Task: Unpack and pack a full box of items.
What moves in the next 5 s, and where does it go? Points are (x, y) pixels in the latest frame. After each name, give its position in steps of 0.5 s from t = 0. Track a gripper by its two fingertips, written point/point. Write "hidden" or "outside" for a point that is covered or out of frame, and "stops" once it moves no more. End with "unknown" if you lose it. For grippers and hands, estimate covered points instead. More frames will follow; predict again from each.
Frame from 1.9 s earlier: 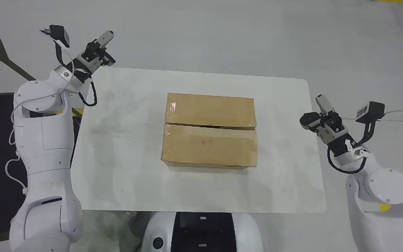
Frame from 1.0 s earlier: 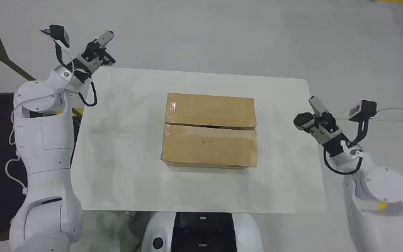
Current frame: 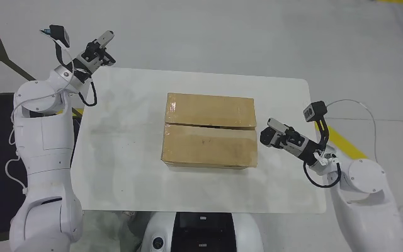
robot's right gripper: (270, 120)/(262, 133) (264, 126)/(259, 139) (265, 128)/(260, 138) (261, 127)/(256, 137) (260, 128)/(251, 139) (266, 144)/(250, 149) (255, 170)/(242, 165) (233, 191)/(228, 182) (213, 199)/(222, 193) (210, 191)/(228, 190) (212, 184)/(232, 184)

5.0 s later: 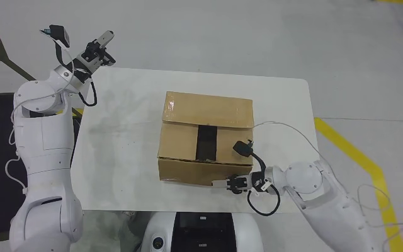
robot's left gripper: (112, 52)/(111, 32) (112, 52)/(111, 32) (112, 52)/(111, 32) (112, 52)/(111, 32) (112, 52)/(110, 32) (131, 62)/(121, 48) (151, 87)/(136, 78) (152, 87)/(136, 78) (170, 118)/(152, 109) (176, 145)/(164, 132) (173, 142)/(165, 128)
robot's right gripper: (212, 184)/(232, 184) (213, 186)/(231, 183) (236, 158)/(245, 161) (279, 128)/(277, 140) stops

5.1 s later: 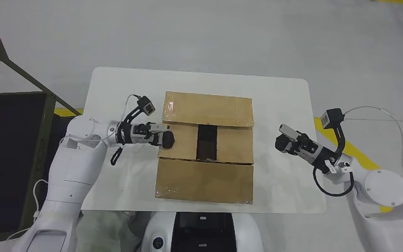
robot's left gripper: (174, 141)/(166, 126) (173, 130)/(164, 112) (176, 118)/(160, 98) (181, 100)/(161, 74) (180, 73)/(161, 43) (181, 69)/(174, 40) (178, 74)/(182, 51) (173, 79)/(180, 56) (169, 68)/(168, 43) (155, 63)/(142, 37) (135, 84)/(119, 59)

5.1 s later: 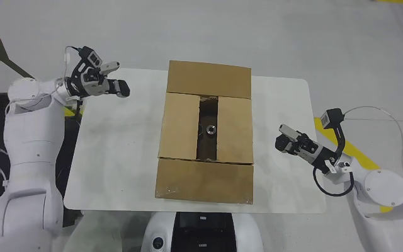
robot's left gripper: (132, 88)/(116, 63) (117, 95)/(97, 71) (117, 95)/(97, 71) (117, 95)/(97, 71) (117, 95)/(97, 71) (117, 95)/(97, 71) (117, 95)/(97, 71) (117, 95)/(97, 71) (117, 95)/(97, 71) (110, 76)/(75, 47) (120, 74)/(85, 39)
robot's right gripper: (281, 126)/(277, 139) (281, 126)/(277, 139) (278, 126)/(275, 138) (234, 136)/(242, 145) (202, 134)/(219, 145) (201, 134)/(218, 145) (188, 134)/(207, 144) (177, 137)/(193, 148) (173, 131)/(185, 142) (151, 131)/(165, 139) (128, 135)/(148, 140)

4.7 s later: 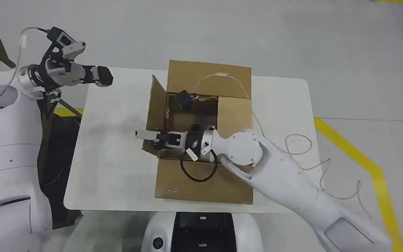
robot's left gripper: (114, 75)/(80, 43) (130, 80)/(98, 44) (141, 100)/(127, 66) (138, 109)/(128, 77) (139, 117)/(134, 86) (138, 111)/(131, 79) (142, 103)/(132, 71) (161, 107)/(163, 81) (172, 113)/(185, 93) (172, 113)/(185, 93) (192, 121)/(212, 106)
robot's right gripper: (137, 133)/(155, 139) (123, 138)/(145, 142) (126, 136)/(149, 140) (145, 132)/(164, 135) (179, 128)/(190, 133) (184, 136)/(193, 139) (190, 150)/(200, 150) (198, 164)/(210, 160) (205, 173)/(215, 169) (205, 173)/(215, 169) (201, 181)/(207, 178)

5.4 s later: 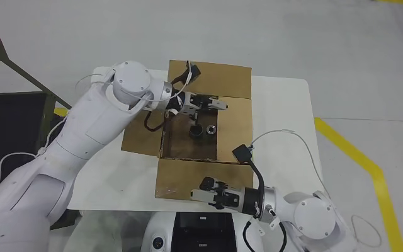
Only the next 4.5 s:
robot's left gripper: (202, 119)/(227, 105) (216, 118)/(243, 109) (220, 112)/(247, 104) (229, 112)/(250, 103) (229, 111)/(248, 100) (211, 102)/(222, 92) (190, 101)/(196, 89) (160, 87)/(155, 69) (135, 79)/(114, 54) (125, 82)/(104, 54)
robot's right gripper: (192, 195)/(201, 187) (191, 197)/(202, 187) (191, 195)/(202, 187) (198, 175)/(209, 179) (221, 149)/(224, 158) (244, 146)/(241, 148) (258, 136)/(262, 139) (269, 126)/(274, 136) (262, 127)/(269, 140) (254, 127)/(262, 140)

